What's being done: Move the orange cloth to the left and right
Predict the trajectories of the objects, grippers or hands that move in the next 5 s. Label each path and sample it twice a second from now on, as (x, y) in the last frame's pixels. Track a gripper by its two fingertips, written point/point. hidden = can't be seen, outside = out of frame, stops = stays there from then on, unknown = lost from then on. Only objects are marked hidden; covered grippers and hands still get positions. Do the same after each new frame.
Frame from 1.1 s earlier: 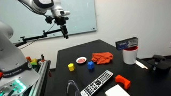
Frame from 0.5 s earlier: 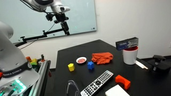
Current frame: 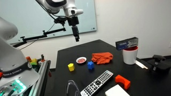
orange cloth: (102, 58) (102, 58) (102, 58) (102, 58) (102, 58) (102, 58) (98, 56) (96, 56) (102, 61) (107, 67) (102, 60)
gripper: (78, 41)/(78, 39) (86, 44)/(88, 41) (88, 49)/(90, 45) (100, 54)/(101, 49) (102, 58)/(103, 54) (103, 58)/(103, 57) (99, 56)/(99, 55) (96, 55)/(96, 54) (104, 62)/(104, 62) (108, 68)/(109, 67) (101, 56)/(101, 56)

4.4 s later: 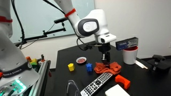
orange cloth: (108, 68) (103, 61) (98, 55) (100, 56) (103, 59) (106, 62) stops
gripper: (109, 69)/(109, 68) (103, 58)/(103, 57) (98, 54)/(98, 53) (105, 60)/(105, 59) (108, 63)/(108, 62) (105, 63)/(106, 60) (101, 48)/(102, 43) (93, 43)/(93, 40) stops

